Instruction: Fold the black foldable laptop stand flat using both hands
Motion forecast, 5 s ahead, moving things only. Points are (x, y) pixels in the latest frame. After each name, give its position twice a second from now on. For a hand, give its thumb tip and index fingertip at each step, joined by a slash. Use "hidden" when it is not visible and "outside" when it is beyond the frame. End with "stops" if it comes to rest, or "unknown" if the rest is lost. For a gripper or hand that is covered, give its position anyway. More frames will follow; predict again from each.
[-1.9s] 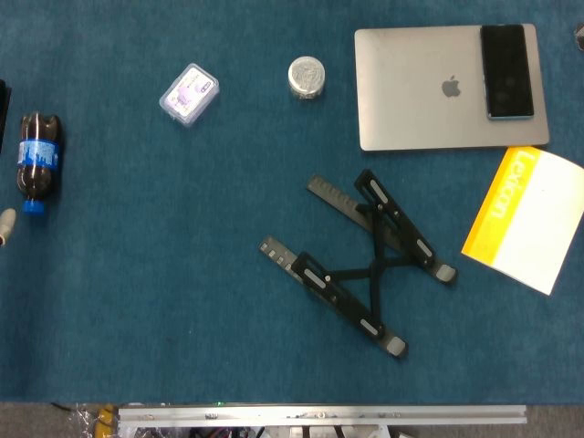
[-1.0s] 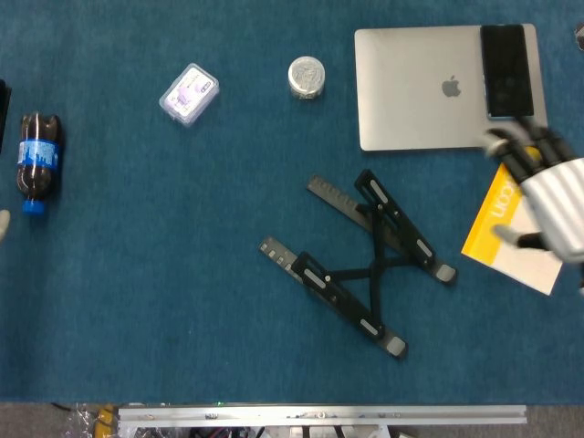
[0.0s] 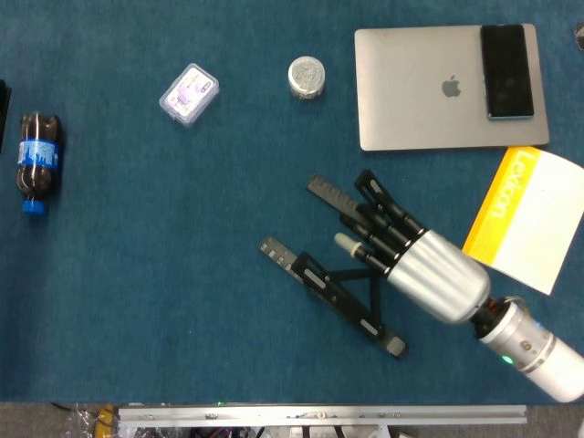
black foldable laptop stand: (358, 263) (356, 262) (335, 242) (306, 213) (301, 207) (301, 207) (301, 207) (301, 208) (298, 213) (302, 221) (315, 230)
left robot hand: outside outside outside outside (8, 204)/(0, 120) (9, 206)/(0, 122) (7, 207)/(0, 123) (8, 208)/(0, 124) (12, 211)/(0, 126) (20, 216)/(7, 130) (30, 221)/(19, 135)
right robot hand: (409, 281)/(337, 237) (389, 275)/(316, 237) (361, 253)/(287, 219) (330, 224)/(256, 191) (328, 231)/(266, 176) (330, 218)/(301, 125) (316, 199)/(303, 96) (292, 190)/(281, 89) (283, 203)/(263, 106) (309, 225)/(282, 128) (351, 254)/(322, 154)

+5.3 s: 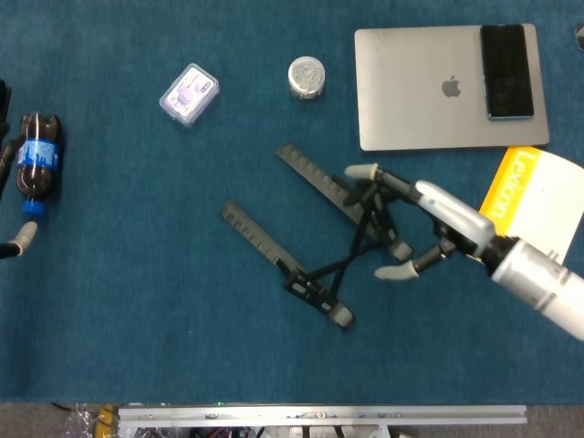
black foldable laptop stand: (325, 236) (345, 248) (357, 255) stops
left robot hand: (33, 224)/(24, 137) (39, 227)/(32, 140) (45, 229)/(38, 141) (45, 229)/(38, 141) (69, 230)/(70, 143) (113, 250)/(126, 165) (152, 282)/(172, 197) (185, 314)/(208, 227) (217, 321)/(246, 243) (245, 311)/(277, 240) (265, 297)/(296, 235)
right robot hand: (376, 273)/(346, 171) (416, 308)/(384, 203) (449, 340)/(416, 235) (449, 339)/(420, 235) (436, 336)/(404, 233) (426, 335)/(393, 230) (421, 333)/(387, 228) (416, 332)/(381, 227) (411, 334)/(374, 229) (407, 335)/(368, 232) (405, 337)/(365, 235)

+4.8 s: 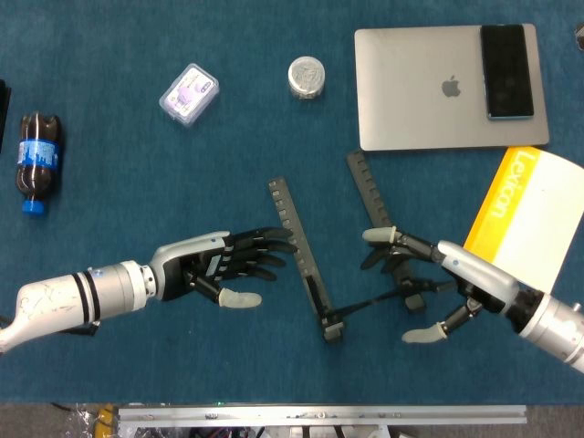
left robot hand: (260, 299)/(292, 233) (272, 295)/(301, 237) (291, 292)/(318, 240) (294, 287)/(319, 242) (299, 267)/(325, 228) (313, 273)/(341, 241) (311, 277)/(339, 249) (309, 281)/(336, 257) (306, 277)/(331, 255) (278, 245)/(299, 211) (244, 228)/(262, 162)
right robot hand: (403, 337)/(363, 235) (407, 339)/(367, 236) (409, 338)/(370, 235) (411, 336)/(373, 233) (412, 336)/(374, 234) (412, 332)/(377, 230) (415, 329)/(380, 227) (417, 327)/(383, 224) (416, 327)/(383, 224) (415, 328)/(380, 224) (404, 313)/(368, 219)

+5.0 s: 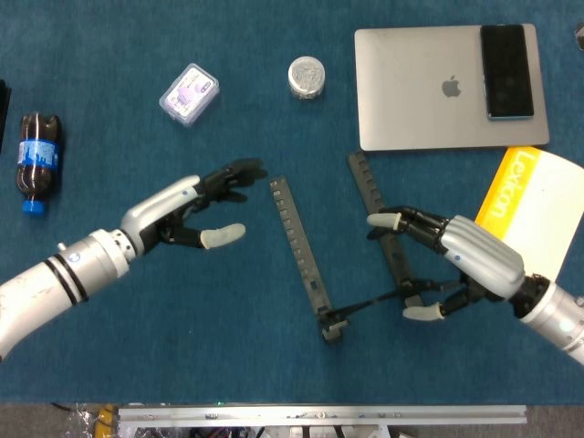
black foldable laptop stand: (358, 256) (354, 255) (350, 248) (346, 243) (345, 241) (345, 241) (345, 241) (345, 241) (342, 241) (329, 240) (315, 237)
left robot hand: (244, 228)/(262, 162) (230, 225)/(244, 141) (220, 226)/(233, 130) (207, 221)/(222, 122) (191, 220)/(226, 141) (198, 233)/(247, 171) (223, 236)/(272, 179) (238, 232)/(281, 172) (244, 233)/(284, 172) (245, 236)/(284, 174) (245, 239)/(283, 176)
right robot hand: (404, 313)/(368, 219) (392, 283)/(359, 195) (388, 240)/(357, 152) (400, 229)/(363, 147) (424, 237)/(371, 174) (453, 242)/(391, 196) (442, 249)/(381, 216) (419, 249)/(361, 224) (403, 251)/(342, 228) (385, 254)/(318, 235) (371, 253)/(303, 235)

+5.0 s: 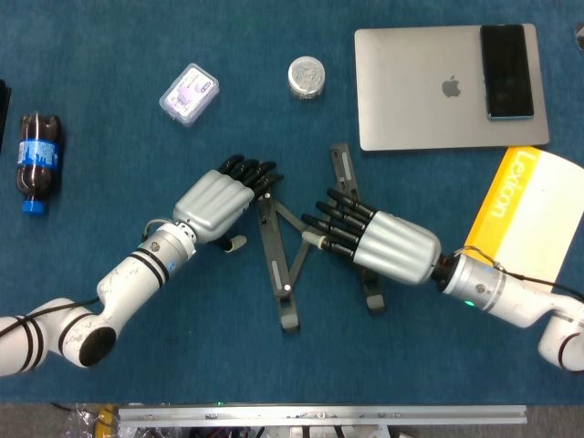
black foldable laptop stand: (315, 237) (304, 235) (302, 236) (295, 238) (289, 240) (286, 240) (286, 241) stops
left robot hand: (245, 239)/(283, 176) (249, 239)/(286, 176) (253, 243)/(290, 178) (252, 246)/(287, 182) (252, 250)/(288, 186) (246, 246)/(279, 181) (215, 217)/(250, 148) (178, 193)/(203, 113) (167, 185)/(182, 103) (162, 182)/(170, 98) (155, 177)/(160, 92)
right robot hand: (371, 253)/(303, 235) (359, 252)/(290, 235) (351, 250)/(283, 232) (342, 253)/(271, 237) (334, 254)/(264, 239) (332, 255)/(260, 238) (339, 257)/(262, 229) (344, 258)/(266, 215) (336, 256)/(250, 244) (330, 259)/(252, 257) (325, 259)/(239, 258)

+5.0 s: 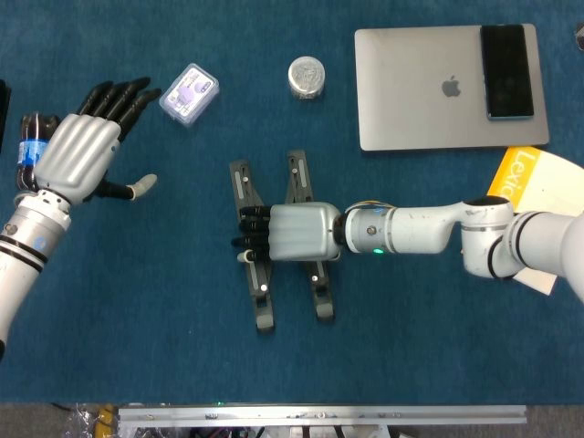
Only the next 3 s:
left robot hand: (155, 177)/(160, 92) (151, 175)/(153, 89) (154, 178)/(157, 94) (157, 180)/(161, 96) (160, 180)/(165, 96) (141, 169)/(151, 85) (87, 164)/(88, 79)
right robot hand: (325, 259)/(239, 258) (317, 261)/(230, 259) (314, 263)/(226, 259) (311, 264)/(223, 256) (309, 259)/(224, 247) (327, 227)/(250, 193) (427, 187)/(380, 120)

